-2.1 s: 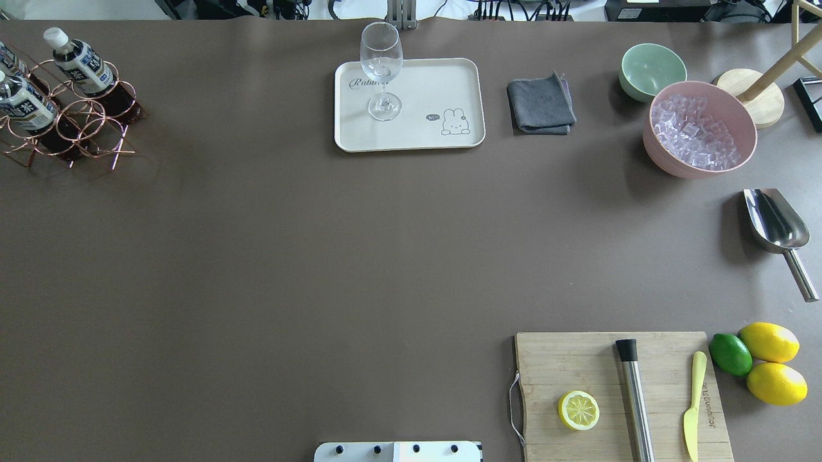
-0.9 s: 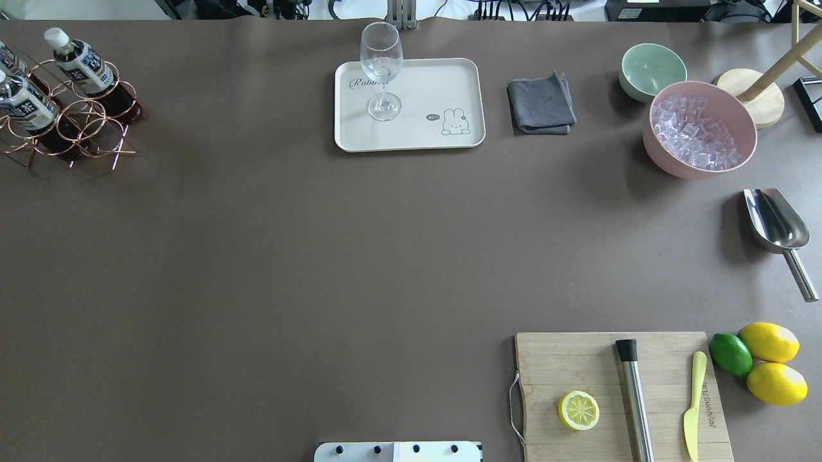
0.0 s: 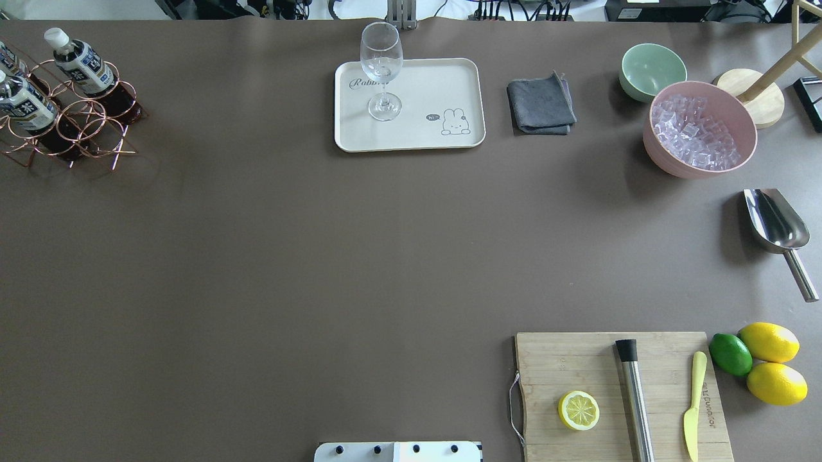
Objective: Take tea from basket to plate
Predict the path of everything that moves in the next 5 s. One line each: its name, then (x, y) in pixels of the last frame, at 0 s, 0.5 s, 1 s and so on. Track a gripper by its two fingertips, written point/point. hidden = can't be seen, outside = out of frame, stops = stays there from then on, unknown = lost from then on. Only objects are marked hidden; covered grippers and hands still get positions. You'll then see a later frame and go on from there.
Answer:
copper wire basket: (62, 113) (62, 113) (62, 113) (62, 113) (62, 113) (59, 115) (56, 118) (53, 121) (56, 121) (80, 128) (166, 159)
tea bottle with white cap: (94, 77) (94, 77) (94, 77) (94, 77) (94, 77) (92, 79) (89, 81) (87, 83) (88, 81) (112, 86) (206, 119)
tea bottle with white cap: (37, 114) (37, 114) (37, 114) (37, 114) (37, 114) (35, 117) (31, 120) (28, 124) (28, 124) (52, 133) (149, 167)
tea bottle with white cap: (13, 73) (13, 73) (13, 73) (13, 73) (13, 73) (10, 77) (7, 83) (3, 89) (3, 88) (24, 95) (112, 126)
robot's left gripper: outside outside outside outside outside outside outside outside outside outside (48, 44)/(46, 59)

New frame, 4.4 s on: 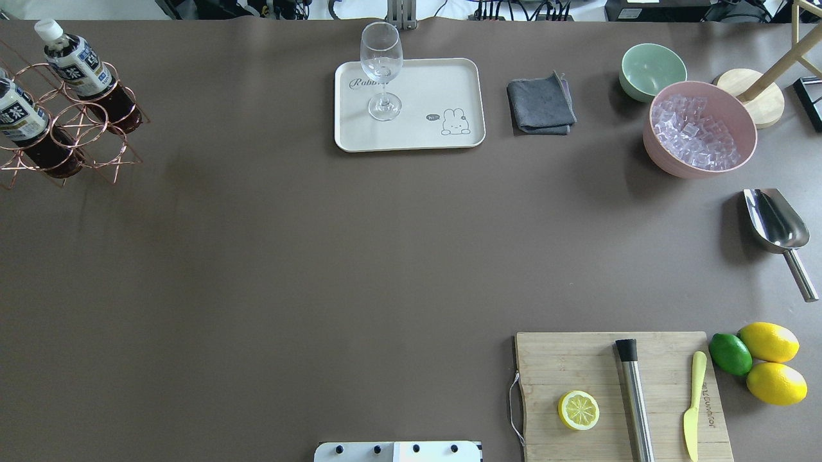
copper wire basket: (59, 121) (146, 152) (232, 183) (315, 215) (351, 243) (371, 239) stops
tea bottle with white cap: (90, 78) (184, 111) (277, 143) (367, 177) (404, 208) (423, 203) (414, 206) stops
tea bottle with white cap: (30, 124) (126, 159) (222, 194) (314, 229) (350, 260) (371, 256) stops
tea bottle with white cap: (3, 87) (91, 119) (180, 151) (265, 183) (301, 213) (318, 210) stops
robot's left gripper: outside (11, 31)/(9, 46) (162, 85)/(161, 100) (264, 136)/(265, 151) (331, 171)/(333, 187) (346, 172)/(347, 187) (351, 167)/(352, 182) (348, 167)/(350, 182) stops
robot's right gripper: outside outside outside outside outside outside outside (674, 109)/(714, 91) (545, 133)/(582, 110) (461, 137)/(499, 108) (413, 151)/(452, 121)

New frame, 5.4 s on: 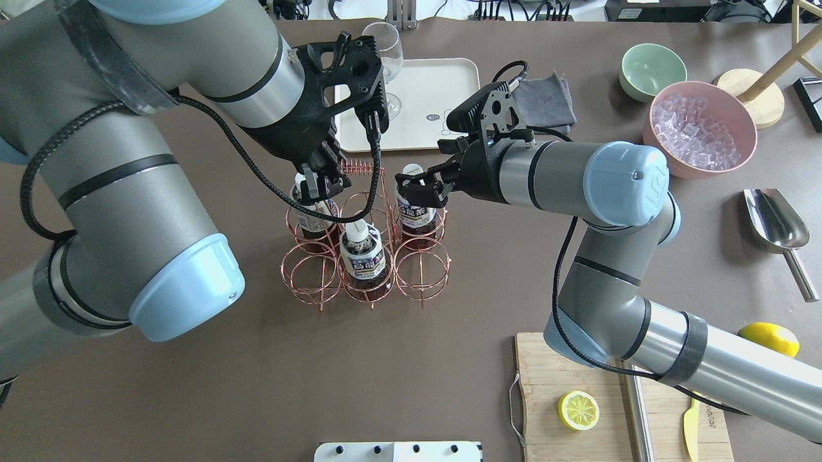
copper wire basket: (366, 240) (366, 240) (367, 240) (367, 240) (368, 240) (369, 240) (369, 239) (370, 235) (353, 213) (296, 183) (208, 147)
tea bottle with white cap: (417, 207) (418, 207) (418, 207) (419, 206) (423, 189) (433, 143) (446, 88) (468, 63) (455, 63) (447, 73) (443, 77)
tea bottle with white cap: (365, 259) (365, 259) (366, 259) (366, 259) (368, 259) (369, 258) (369, 257) (370, 253) (353, 232) (294, 202) (204, 165)
tea bottle with white cap: (313, 212) (314, 212) (314, 212) (315, 212) (313, 212) (313, 213) (314, 213) (318, 209) (300, 189) (239, 158) (149, 116)
robot's left gripper: (339, 170)/(341, 186) (339, 172)/(341, 187) (339, 172)/(341, 187) (339, 172)/(341, 187) (340, 173)/(341, 188) (339, 173)/(341, 188) (339, 172)/(340, 187) (336, 167)/(337, 182) (316, 142)/(317, 158) (238, 101)/(239, 118) (110, 44)/(111, 60)
robot's right gripper: (399, 178)/(438, 147) (398, 185)/(436, 153) (402, 182)/(429, 159) (403, 184)/(419, 170) (416, 159)/(431, 147) (425, 104)/(442, 92) (444, 27)/(464, 17) (465, 11)/outside (458, 17)/(473, 6) (442, 38)/(456, 28) (436, 44)/(450, 34)

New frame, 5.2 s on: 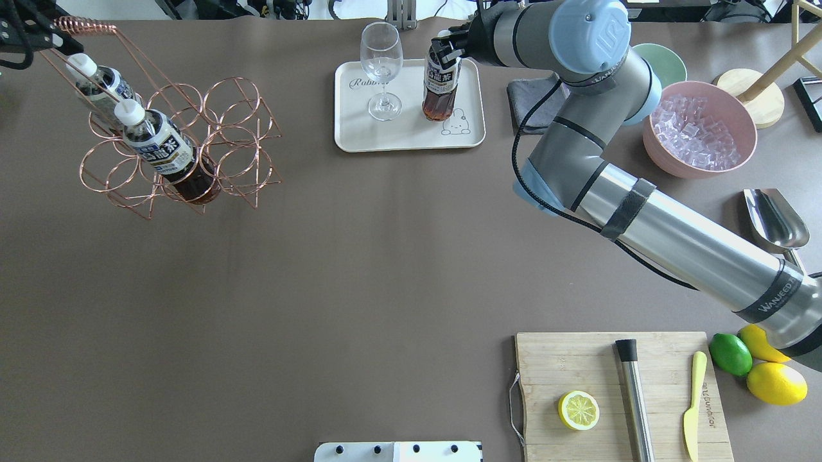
copper wire basket: (173, 133) (102, 118) (77, 100) (60, 96) (49, 90) (51, 98) (51, 107) stops
tea bottle with white cap: (168, 151) (87, 127) (50, 106) (31, 102) (23, 99) (25, 105) (26, 110) stops
tea bottle with white cap: (113, 99) (37, 73) (12, 56) (4, 67) hidden hidden (3, 83) stops
robot's left gripper: (65, 29)/(65, 46) outside outside outside outside outside outside outside outside outside outside
robot's right gripper: (436, 44)/(450, 35) (439, 46)/(453, 37) (437, 48)/(467, 28) (438, 36)/(479, 10) (498, 29)/(545, 5) (614, 53)/(672, 32) (701, 113)/(760, 102) outside outside outside outside

